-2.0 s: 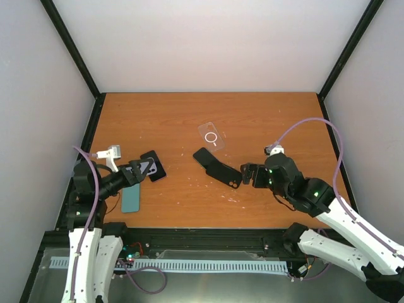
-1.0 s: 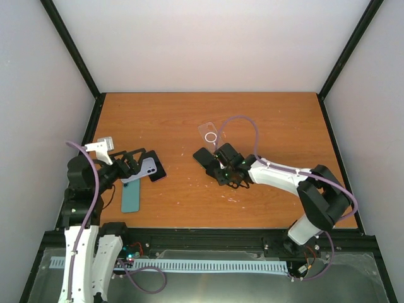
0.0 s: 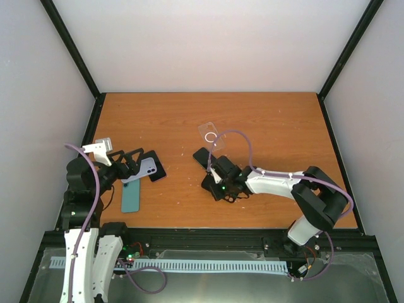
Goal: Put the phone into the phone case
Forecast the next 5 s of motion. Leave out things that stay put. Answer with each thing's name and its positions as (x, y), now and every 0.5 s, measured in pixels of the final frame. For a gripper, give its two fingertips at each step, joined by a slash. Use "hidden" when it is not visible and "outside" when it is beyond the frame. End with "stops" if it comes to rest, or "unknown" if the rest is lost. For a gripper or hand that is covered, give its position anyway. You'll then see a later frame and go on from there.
black phone case: (218, 189) (212, 200) (209, 205) (205, 204) (192, 197) stops
black phone with pale green edge: (209, 162) (209, 162) (209, 162) (209, 162) (209, 162) (209, 162) (209, 162) (214, 164) (230, 166) (247, 166) (246, 166)
robot's left gripper: (123, 152)/(142, 149) (124, 152)/(142, 149) (134, 155)/(150, 150) (142, 165)/(155, 158) (145, 167)/(157, 159) (157, 175)/(168, 166) (161, 177)/(172, 169) (171, 176)/(183, 171) (184, 181)/(198, 180) (197, 182)/(208, 185) (196, 183)/(205, 188)
robot's right gripper: (212, 192)/(212, 191) (199, 208)/(202, 203) (215, 208)/(226, 208) (218, 207)/(228, 212) (199, 182)/(209, 183) (200, 164)/(217, 158) (199, 164)/(214, 155) (202, 164)/(215, 156) (220, 167)/(235, 163) (239, 164)/(254, 165) (239, 163)/(254, 165)

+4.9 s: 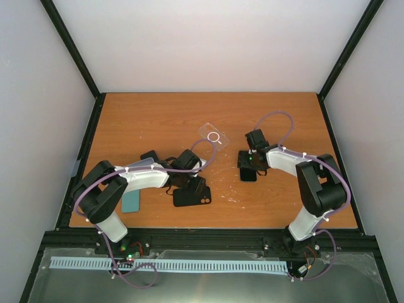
black phone case: (192, 196) (193, 196) (198, 196) (200, 194) (200, 194) (205, 197) (209, 198) stops
black phone with pale green edge: (247, 166) (237, 166) (237, 166) (237, 166) (237, 166) (237, 166) (239, 168) (228, 178) (217, 189) (207, 198) (206, 197)
robot's left gripper: (196, 183)/(205, 188) (199, 185)/(202, 187) (199, 183)/(199, 183) (191, 180)/(191, 180) (182, 189)/(193, 186) (195, 198)/(205, 196) (198, 198)/(209, 194) (178, 183)/(193, 175) (172, 184)/(185, 176) (171, 189)/(184, 181) (173, 191)/(184, 183)
robot's right gripper: (239, 163)/(254, 165) (240, 163)/(251, 165) (239, 165)/(251, 167) (228, 164)/(247, 163) (228, 164)/(245, 162) (227, 166)/(245, 163) (230, 167)/(246, 166) (224, 175)/(240, 176) (199, 189)/(214, 192) stops

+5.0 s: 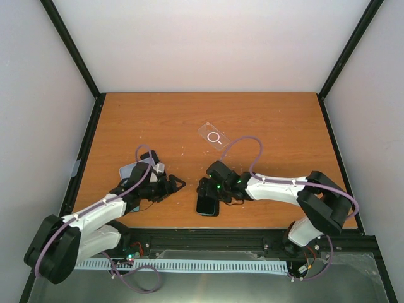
black phone case: (209, 198) (209, 198) (209, 198) (209, 198) (209, 198) (209, 198) (204, 198) (199, 196) (198, 195) (197, 189) (196, 191)
black phone with pale green edge: (206, 197) (206, 197) (205, 197) (208, 198) (208, 198) (208, 198) (204, 197) (199, 195) (198, 195) (197, 188) (196, 191)
robot's left gripper: (173, 191)/(184, 183) (184, 194)/(192, 190) (191, 196)/(196, 193) (200, 200)/(201, 199) (198, 196)/(203, 194) (196, 189)/(200, 187) (197, 193)/(198, 192) (191, 194)/(196, 192) (190, 196)/(195, 193) (183, 180)/(192, 176) (186, 180)/(185, 181)
robot's right gripper: (197, 190)/(216, 195) (209, 191)/(220, 193) (215, 200)/(220, 200) (213, 200)/(217, 201) (213, 198)/(218, 199) (212, 194)/(219, 195) (207, 192)/(213, 194) (201, 187)/(206, 190) (201, 193)/(202, 194) (201, 185)/(202, 185) (201, 188)/(201, 188)

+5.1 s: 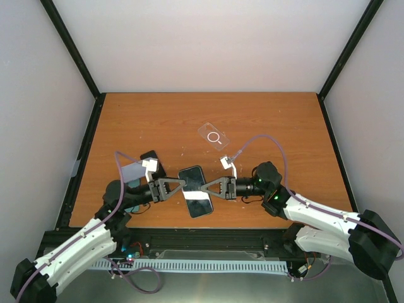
black phone case: (196, 192) (196, 192) (196, 191) (196, 186) (196, 169) (197, 170) (198, 171) (200, 175) (201, 186) (201, 194) (201, 195)
black phone with pale green edge: (196, 192) (196, 192) (196, 191) (196, 186) (196, 169) (197, 170) (198, 171) (200, 175) (201, 186) (201, 194) (201, 195)
robot's left gripper: (186, 180)/(185, 181) (186, 179)/(185, 180) (185, 178)/(185, 178) (186, 178)/(186, 178) (190, 184)/(190, 184) (189, 183)/(189, 183) (190, 184)/(190, 184) (191, 189)/(191, 189) (189, 187)/(190, 188) (189, 168)/(194, 170) (194, 172)/(195, 173)
robot's right gripper: (201, 188)/(201, 188) (201, 188)/(201, 188) (201, 188)/(201, 188) (202, 183)/(202, 183) (203, 165)/(203, 166) (200, 170)/(202, 172) (202, 179)/(203, 179) (204, 172)/(207, 174) (203, 170)/(204, 170) (202, 183)/(202, 183) (202, 184)/(202, 184)

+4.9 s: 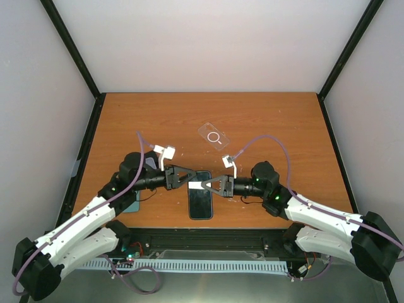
black phone case: (200, 195) (202, 194) (203, 188) (203, 180) (205, 168) (203, 167) (202, 176) (219, 180) (236, 183) stops
black phone with pale green edge: (200, 195) (202, 194) (203, 188) (203, 180) (205, 168) (203, 167) (202, 176) (219, 179) (236, 182) stops
robot's left gripper: (193, 172)/(195, 173) (196, 171)/(196, 171) (197, 166)/(198, 166) (194, 167)/(200, 166) (195, 181)/(196, 180) (189, 178)/(197, 175) (169, 176)/(187, 170) (156, 173)/(176, 164) (140, 171)/(155, 157) (141, 169)/(153, 162) (148, 165)/(156, 161)
robot's right gripper: (202, 184)/(202, 184) (203, 185)/(205, 184) (207, 194)/(208, 194) (208, 184)/(209, 184) (206, 172)/(207, 172) (204, 172)/(204, 172) (205, 181)/(206, 182) (234, 183)/(236, 184) (237, 182)/(248, 187) (238, 174)/(251, 181) (239, 176)/(251, 182)

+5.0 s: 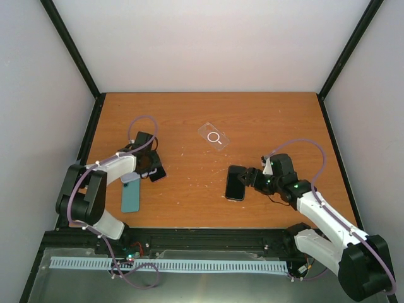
lavender phone case: (139, 171) (139, 172) (154, 172) (180, 180) (184, 182) stops
robot's left gripper: (148, 165)/(156, 161) (154, 160)/(154, 160) (165, 154)/(165, 154) (190, 163)/(190, 163) (184, 167)/(190, 150) (149, 169)/(164, 153) (145, 166)/(164, 156) (145, 169)/(164, 161) (144, 167)/(161, 160) (145, 165)/(160, 158) (150, 167)/(165, 161)
robot's right gripper: (239, 176)/(251, 182) (239, 178)/(250, 184) (239, 178)/(249, 184) (239, 179)/(249, 185) (239, 180)/(250, 186) (238, 180)/(249, 186) (238, 180)/(248, 186) (238, 180)/(248, 186) (238, 180)/(248, 186) (222, 185)/(234, 190) (200, 179)/(210, 183)

